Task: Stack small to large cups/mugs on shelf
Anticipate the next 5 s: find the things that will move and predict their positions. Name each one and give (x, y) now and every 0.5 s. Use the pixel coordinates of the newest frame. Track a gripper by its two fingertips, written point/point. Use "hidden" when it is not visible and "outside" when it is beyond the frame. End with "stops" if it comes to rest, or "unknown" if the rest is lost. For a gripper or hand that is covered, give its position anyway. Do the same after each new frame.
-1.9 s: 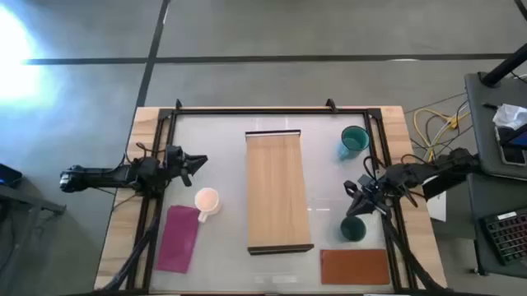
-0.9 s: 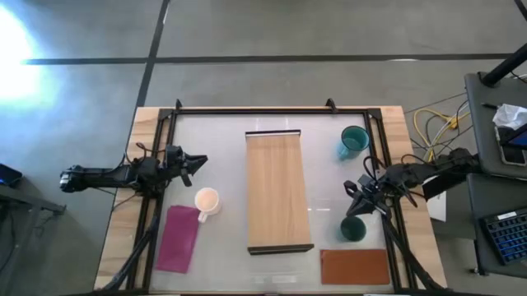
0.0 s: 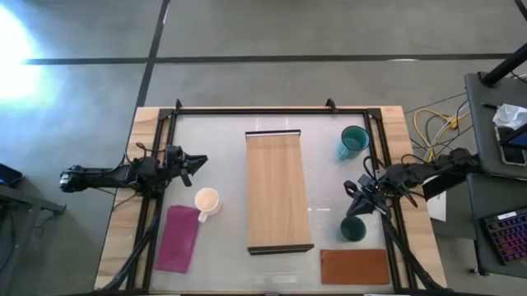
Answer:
robot's left gripper: (207, 158)/(208, 159) (207, 158)/(208, 159) (206, 157)/(207, 158) (201, 145)/(201, 145) (193, 138)/(192, 138) (197, 136)/(197, 137) (206, 148)/(209, 154) (194, 166)/(199, 172) (194, 181)/(201, 185) (198, 194)/(204, 198) (197, 196)/(204, 200)
robot's right gripper: (347, 216)/(347, 216) (334, 181)/(334, 181) (340, 155)/(340, 155) (370, 139)/(370, 139) (372, 115)/(372, 115) (356, 108)/(356, 108) (333, 127)/(337, 126) (324, 137)/(331, 137) (319, 141)/(325, 141) stops

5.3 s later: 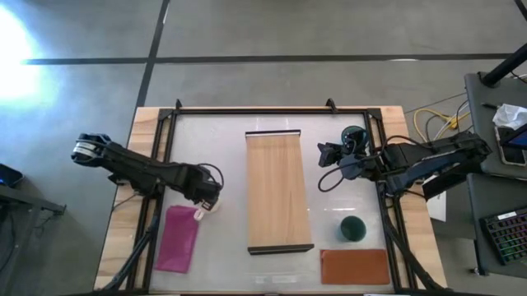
white mug: (207, 201) (222, 178) (251, 156) (267, 148) (271, 150) stops
robot's left gripper: (201, 196)/(202, 196) (218, 170)/(218, 170) (251, 135)/(251, 135) (269, 136)/(269, 136) (271, 135)/(271, 136) (273, 134)/(274, 140) (256, 133)/(257, 139) (252, 156)/(254, 162) (258, 159)/(260, 165) (263, 151)/(265, 157) (260, 150)/(262, 156)
robot's right gripper: (317, 145)/(324, 144) (318, 145)/(325, 144) (311, 153)/(317, 152) (299, 157)/(299, 157) (290, 157)/(290, 157) (289, 152)/(289, 152) (287, 157)/(287, 157) (291, 141)/(291, 141) (287, 139)/(287, 139) (286, 144)/(286, 144) (291, 148)/(291, 148)

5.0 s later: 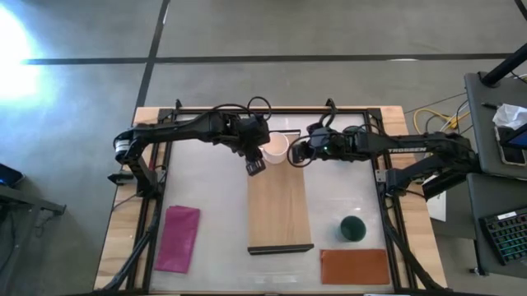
large teal mug: (352, 142) (352, 142) (352, 142) (352, 142) (352, 142) (353, 142) (354, 142) (349, 144) (343, 154) (339, 162) (336, 165)
robot's left gripper: (260, 150)/(262, 156) (249, 144)/(252, 150) (235, 147)/(238, 152) (231, 146)/(233, 151) stops
robot's right gripper: (291, 148)/(291, 148) (320, 146)/(323, 145) (359, 144)/(366, 144) (365, 141)/(372, 141) (361, 143)/(367, 145) (362, 137)/(368, 138) (361, 134)/(367, 133) (357, 138)/(358, 138) (359, 153)/(359, 153) (345, 166)/(348, 167) (345, 163)/(353, 163)

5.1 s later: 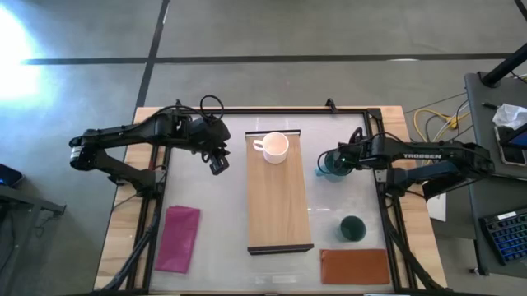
large teal mug: (335, 165) (333, 165) (337, 164) (329, 160) (285, 176) (278, 182) stops
robot's left gripper: (228, 146)/(230, 151) (228, 146)/(230, 151) (227, 146)/(230, 151) (227, 145)/(230, 150) (224, 144)/(226, 150) (212, 148)/(215, 154) (210, 148)/(212, 153) (211, 151)/(214, 157) stops
robot's right gripper: (346, 161)/(353, 162) (344, 164)/(345, 164) (349, 160)/(349, 160) (341, 158)/(341, 158) (298, 174)/(299, 174) (288, 184)/(289, 185) (290, 181)/(291, 181) (288, 179)/(291, 179) (295, 178)/(300, 177) (321, 210)/(327, 210) (357, 215)/(363, 215)

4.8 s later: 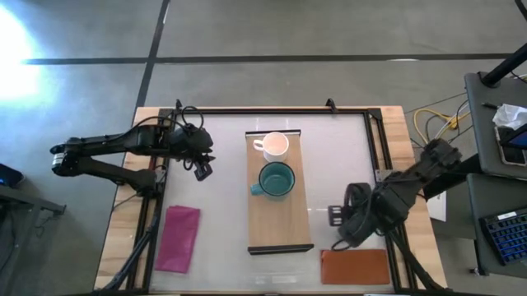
dark green cup: (352, 229) (352, 229) (352, 229) (350, 227) (350, 225) (346, 217) (315, 207) (303, 212) (290, 217) (282, 220) (282, 216)
robot's right gripper: (345, 219)/(351, 219) (363, 221)/(369, 221) (361, 224)/(367, 223) (355, 227)/(360, 226) (357, 227)/(357, 227) (360, 215)/(360, 215) (319, 197)/(319, 197) (299, 205)/(299, 205) (292, 211)/(292, 211) (291, 213)/(291, 213) (289, 209)/(291, 208)

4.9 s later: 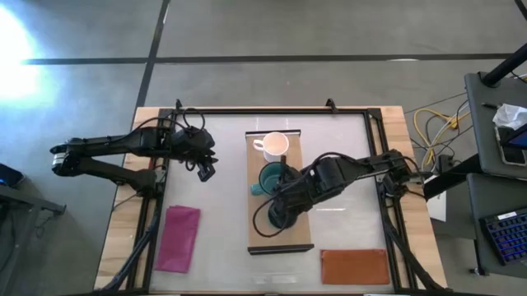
robot's left gripper: (216, 154)/(219, 159) (216, 154)/(219, 159) (216, 154)/(219, 159) (216, 154)/(219, 159) (216, 154)/(219, 159) (217, 154)/(219, 159) (221, 147)/(224, 152) (228, 136)/(229, 141) (215, 149)/(210, 156) (180, 156)/(175, 164) (168, 163)/(163, 171)
robot's right gripper: (289, 209)/(290, 208) (288, 213)/(291, 211) (289, 212)/(293, 210) (289, 215)/(293, 212) (288, 214)/(292, 211) (290, 214)/(295, 210) (294, 188)/(299, 184) (311, 149)/(313, 145) (288, 170)/(288, 164) (323, 159)/(321, 154) (340, 164)/(338, 159)

